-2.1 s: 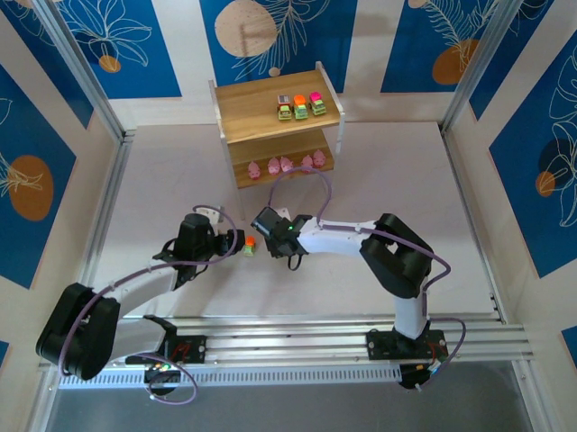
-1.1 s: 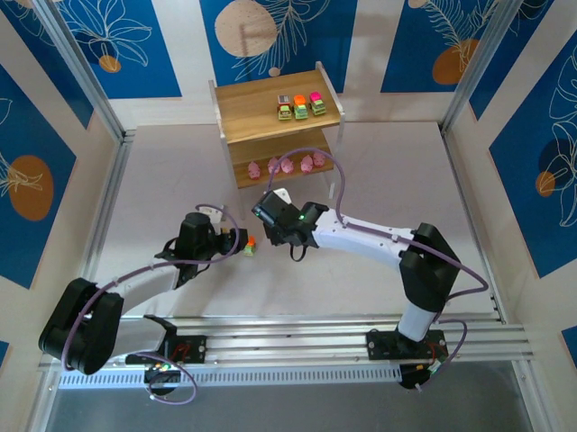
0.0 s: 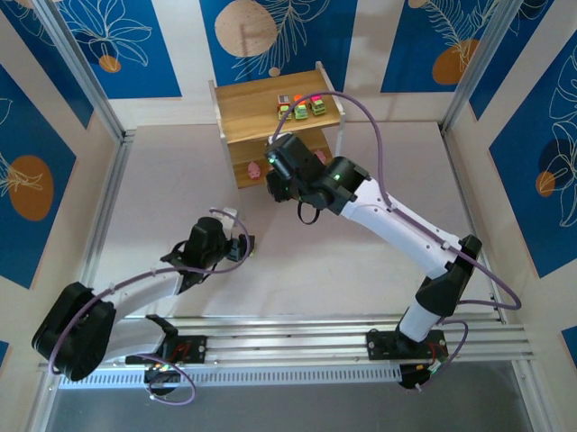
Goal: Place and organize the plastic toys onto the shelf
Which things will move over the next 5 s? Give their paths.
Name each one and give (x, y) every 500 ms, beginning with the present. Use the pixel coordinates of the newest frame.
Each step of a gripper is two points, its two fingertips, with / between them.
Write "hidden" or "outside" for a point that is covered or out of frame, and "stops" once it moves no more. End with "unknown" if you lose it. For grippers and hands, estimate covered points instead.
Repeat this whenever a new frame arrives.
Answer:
robot's right gripper: (276, 180)/(285, 176) (273, 144)/(283, 141) (276, 126)/(286, 124) (268, 119)/(277, 117) (265, 115)/(275, 112) (265, 115)/(276, 113) (264, 115)/(278, 111) (262, 109)/(278, 104) (280, 126)/(298, 120) (305, 191)/(321, 185) (307, 217)/(322, 213)

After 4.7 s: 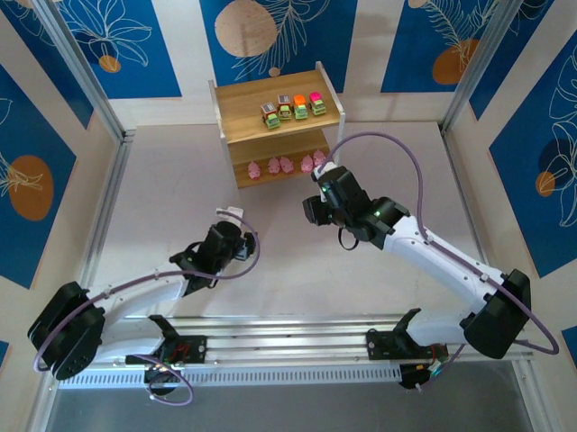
robot's left gripper: (229, 228)/(250, 233) (236, 236)/(258, 238) (236, 239)/(258, 241) (238, 240)/(260, 242) (241, 243)/(260, 245) (243, 243)/(260, 244) (242, 249)/(256, 250) (244, 248)/(255, 250) (245, 249)/(254, 249) (246, 248)/(253, 249) (245, 239)/(253, 240)
robot's right gripper: (310, 204)/(325, 198) (306, 221)/(320, 217) (299, 227)/(321, 220) (299, 224)/(329, 217) (304, 223)/(330, 218) stops

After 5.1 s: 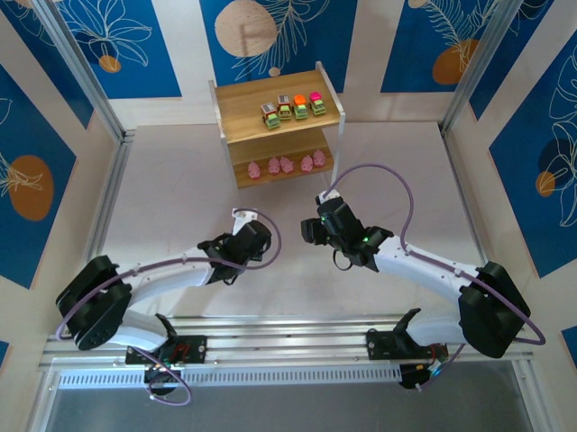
robot's left gripper: (245, 235)/(253, 236) (248, 217)/(256, 218) (252, 188)/(260, 189) (251, 157)/(260, 158) (239, 128)/(248, 129) (236, 118)/(244, 119) (241, 117)/(249, 117) (244, 117)/(252, 117) (243, 114)/(258, 114) (243, 110)/(261, 110) (236, 106)/(257, 106)

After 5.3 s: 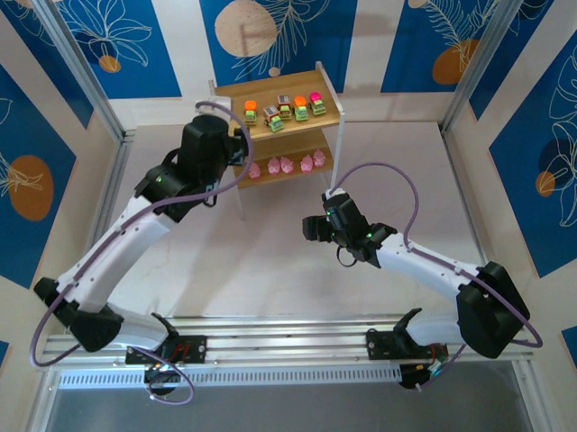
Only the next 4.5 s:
robot's left gripper: (216, 127)/(241, 129) (194, 169)/(233, 175) (171, 192)/(209, 192) (165, 204)/(200, 207) (169, 205)/(201, 208) (175, 207)/(205, 210) stops
robot's right gripper: (309, 222)/(334, 219) (312, 219)/(340, 216) (329, 214)/(359, 213) (346, 208)/(376, 206) (356, 204)/(387, 201) (360, 201)/(389, 198) (359, 202)/(386, 198) (362, 203)/(388, 200) stops

